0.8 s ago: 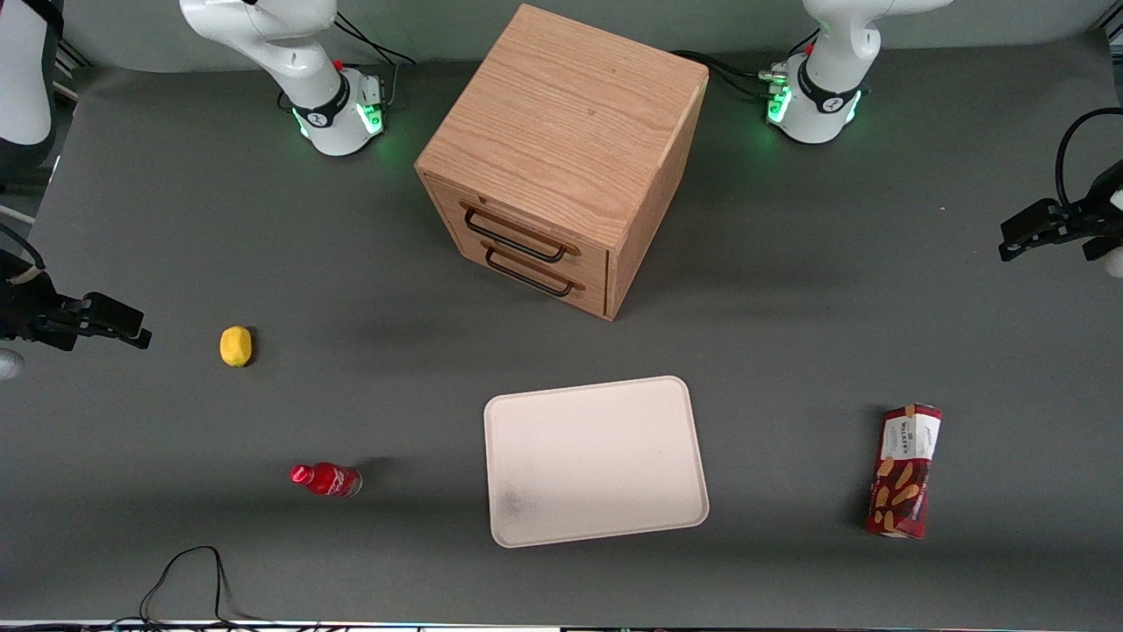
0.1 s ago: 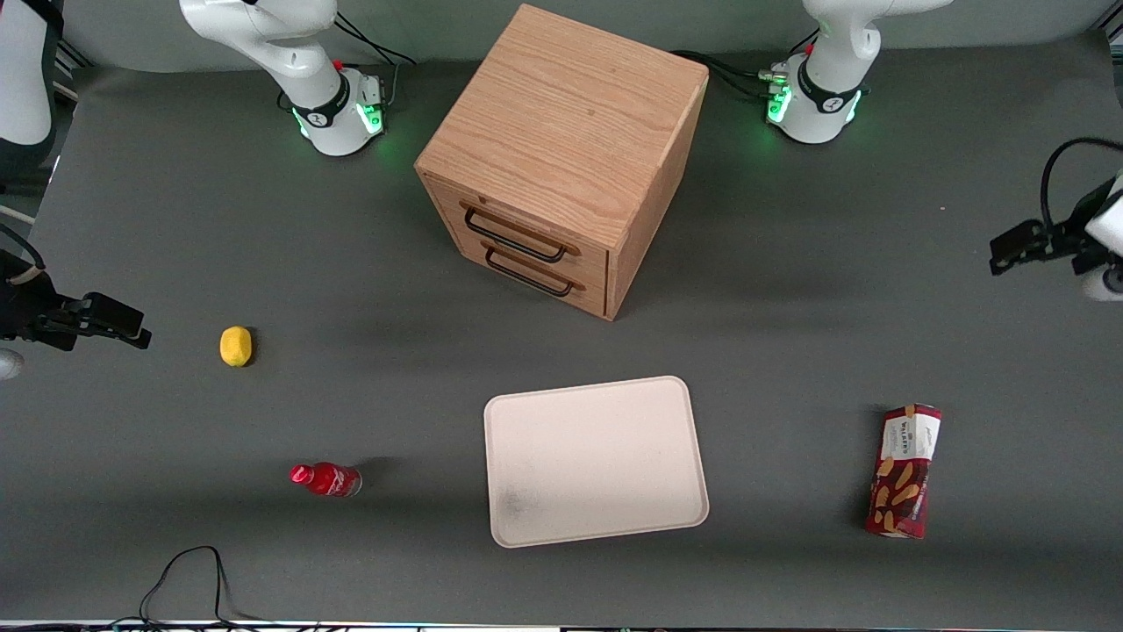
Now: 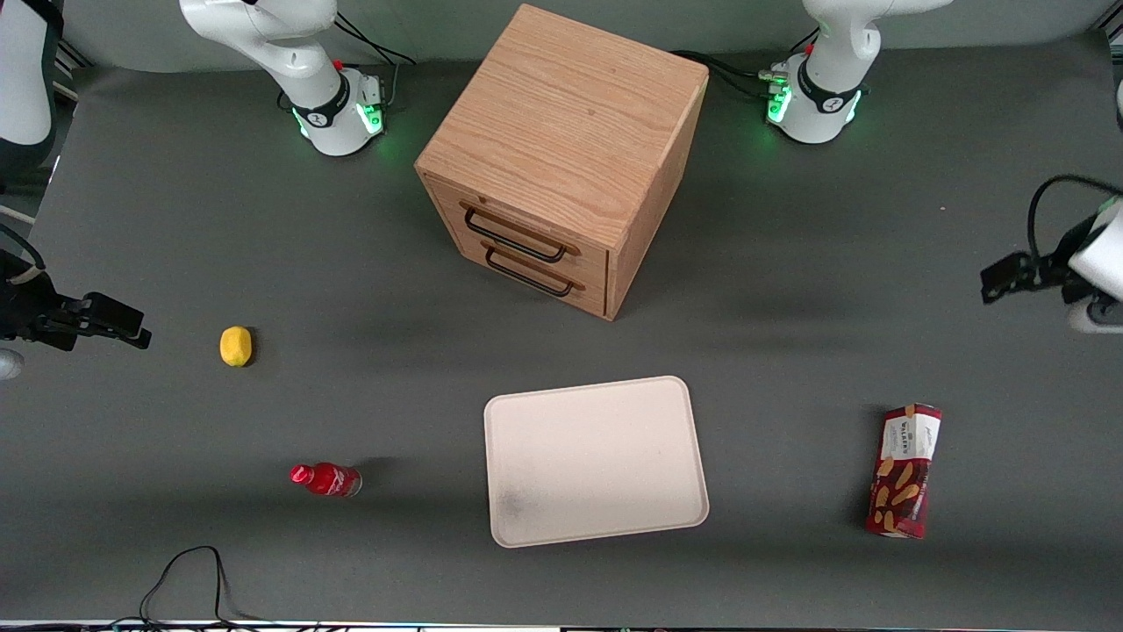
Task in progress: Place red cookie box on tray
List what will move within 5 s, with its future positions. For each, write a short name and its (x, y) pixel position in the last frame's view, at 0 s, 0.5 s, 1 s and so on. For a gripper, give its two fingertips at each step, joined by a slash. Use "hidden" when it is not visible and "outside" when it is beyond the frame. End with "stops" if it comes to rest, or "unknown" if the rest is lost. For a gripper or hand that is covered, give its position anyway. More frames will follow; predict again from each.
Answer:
red cookie box: (904, 472) (904, 472) (904, 472) (904, 472) (907, 473) (931, 466) (875, 444) (732, 436) (670, 446) (676, 449) (681, 451)
gripper: (987, 295)/(1061, 295) (947, 390)/(1015, 397) (905, 451)/(965, 461) (888, 465)/(945, 475) (901, 471)/(921, 475) (924, 468)/(927, 469) (894, 442)/(896, 442) (724, 434)/(727, 434) (667, 444)/(670, 444) (673, 457)/(688, 455) (674, 465)/(727, 454)

